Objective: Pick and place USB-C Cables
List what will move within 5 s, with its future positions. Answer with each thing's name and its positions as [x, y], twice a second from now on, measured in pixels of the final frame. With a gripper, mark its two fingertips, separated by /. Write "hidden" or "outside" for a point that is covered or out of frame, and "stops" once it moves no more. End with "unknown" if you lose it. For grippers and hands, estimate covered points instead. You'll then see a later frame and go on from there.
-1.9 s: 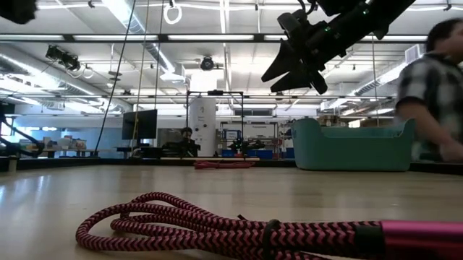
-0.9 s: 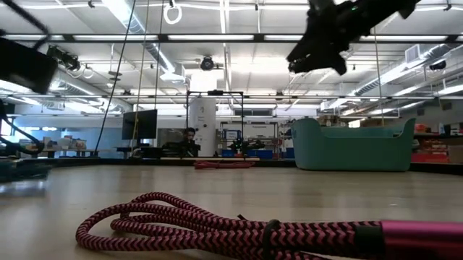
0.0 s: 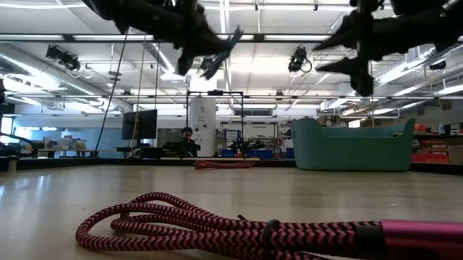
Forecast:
blue coiled cable: [223, 53] [237, 19] [246, 23] [294, 52] [320, 102] hidden hidden hidden hidden hidden hidden
red coiled cable: [224, 165] [224, 165] [224, 165] [224, 165] [224, 165] [224, 165] [224, 165] [224, 165] [224, 165] [225, 165] [222, 116]
robot's left gripper: [229, 52]/[230, 50] [242, 19]/[242, 17] [244, 12]/[244, 10] [235, 54]/[239, 44] [224, 76]/[229, 64] [225, 73]/[229, 61] [219, 82]/[224, 72] [196, 109]/[202, 104] [191, 149]/[200, 147] [201, 172]/[208, 172] [212, 132]/[213, 131]
robot's right gripper: [313, 53]/[315, 71] [279, 7]/[281, 27] outside/[239, 13] [270, 17]/[271, 18] [310, 104]/[310, 105] [323, 137]/[326, 138] [309, 98]/[317, 101] [292, 76]/[300, 88] [280, 76]/[289, 91] [277, 68]/[285, 84] [272, 63]/[279, 78]

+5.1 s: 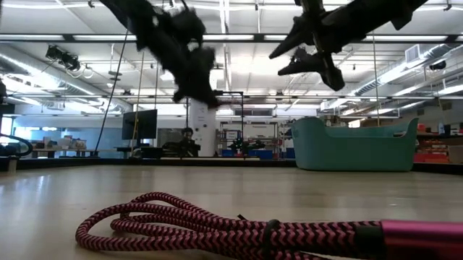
red coiled cable: [221, 103] [233, 6] hidden hidden hidden [291, 40] [341, 114] hidden hidden hidden hidden
pink and black braided cable: [268, 233] [268, 233] [268, 233] [268, 233] [268, 233] [268, 233] [268, 233] [268, 233] [268, 233] [268, 233] [279, 235]
robot's left gripper: [216, 108]/[217, 107] [230, 14]/[231, 12] [234, 6]/[234, 3] [234, 6]/[235, 4] [234, 9]/[235, 5] [226, 39]/[229, 29] [226, 39]/[229, 29] [225, 41]/[228, 32] [213, 60]/[216, 51] [184, 77]/[185, 69] [172, 77]/[169, 68]
robot's right gripper: [271, 58]/[278, 73] outside/[264, 3] outside outside outside [282, 43]/[283, 44] [338, 121]/[340, 121] [340, 132]/[347, 131] [283, 85]/[290, 93] outside [240, 231]/[245, 230]

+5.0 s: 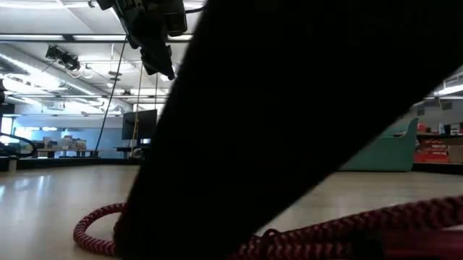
pink and black braided cable: [279, 235] [383, 196] [383, 194] [371, 175] [337, 101] [369, 112] hidden hidden hidden hidden hidden
robot's left gripper: [172, 77]/[169, 68] [184, 72]/[183, 63] [213, 49]/[213, 39] [205, 51]/[205, 41] [201, 54]/[200, 45] [222, 40]/[226, 32] [222, 36]/[227, 29] [217, 39]/[223, 32] [214, 43]/[220, 37] stops
robot's right gripper: [240, 231]/[245, 230] [358, 196]/[354, 189] [392, 151]/[394, 153] [385, 204]/[386, 204] [328, 87]/[329, 87] [366, 123]/[366, 123] [363, 126]/[368, 127] [383, 39]/[383, 49] [365, 40]/[363, 45] [354, 77]/[354, 78] [350, 94]/[350, 94]

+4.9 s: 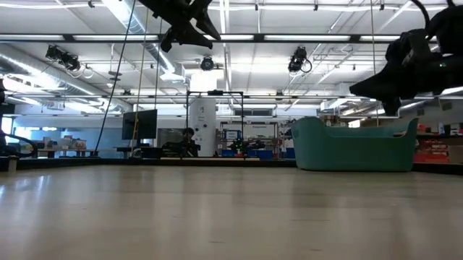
robot's left gripper: [213, 44]/[220, 38] [203, 36]/[206, 31] [160, 42]/[160, 42] [152, 48]/[152, 47] [116, 33]/[116, 32] [124, 38]/[124, 38] [118, 64]/[117, 63] [113, 51]/[112, 50] stops

